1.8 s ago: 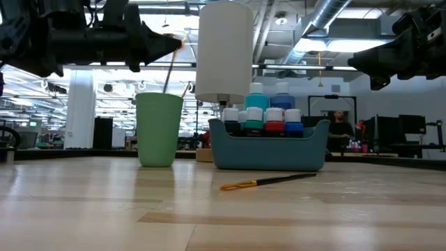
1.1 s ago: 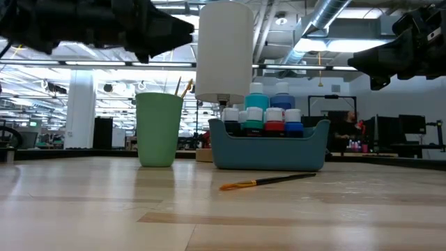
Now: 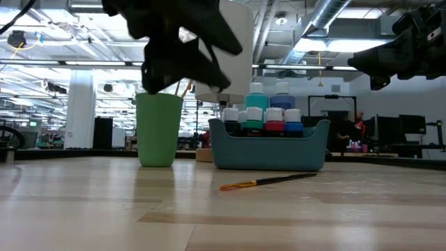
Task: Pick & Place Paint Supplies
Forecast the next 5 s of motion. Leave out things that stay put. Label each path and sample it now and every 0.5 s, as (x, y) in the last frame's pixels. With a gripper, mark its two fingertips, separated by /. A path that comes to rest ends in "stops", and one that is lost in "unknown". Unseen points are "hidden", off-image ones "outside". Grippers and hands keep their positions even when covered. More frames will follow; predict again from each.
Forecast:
wide paintbrush with black handle: (268, 181) (268, 181) (268, 181) (268, 181) (268, 181) (268, 181) (268, 181) (270, 181) (277, 178) (284, 156) (266, 115)
robot's left gripper: (228, 81)/(236, 54) (221, 99)/(230, 74) (218, 104)/(226, 84) (273, 68)/(284, 47) (260, 147)/(272, 142) (230, 163)/(240, 164) (228, 162)/(238, 165) (223, 187)/(233, 193) (219, 197)/(219, 197) (217, 138)/(217, 138) (224, 56)/(224, 56)

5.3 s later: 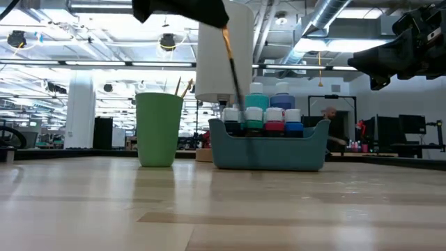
wide paintbrush with black handle: (238, 93) (178, 169) (169, 176) (160, 182) (160, 182) (160, 182) (156, 147) (144, 63) (151, 40) (159, 27) (169, 65)
robot's left gripper: (223, 26)/(223, 26) (217, 8)/(217, 8) (217, 56)/(221, 49) (262, 117)/(273, 110) (257, 161)/(267, 164) (250, 191)/(252, 193) (248, 157)/(248, 157) (221, 44)/(222, 44) outside outside (196, 24)/(196, 24)

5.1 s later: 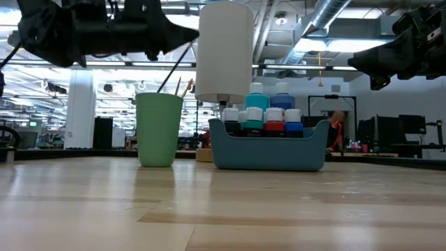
wide paintbrush with black handle: (171, 73) (177, 105) (172, 116) (169, 120) stops
robot's left gripper: (199, 32)/(199, 32) (202, 46)/(203, 45) (187, 4)/outside outside outside outside (84, 23)/(84, 23) (84, 24)/(84, 23) (84, 22)/(84, 22) stops

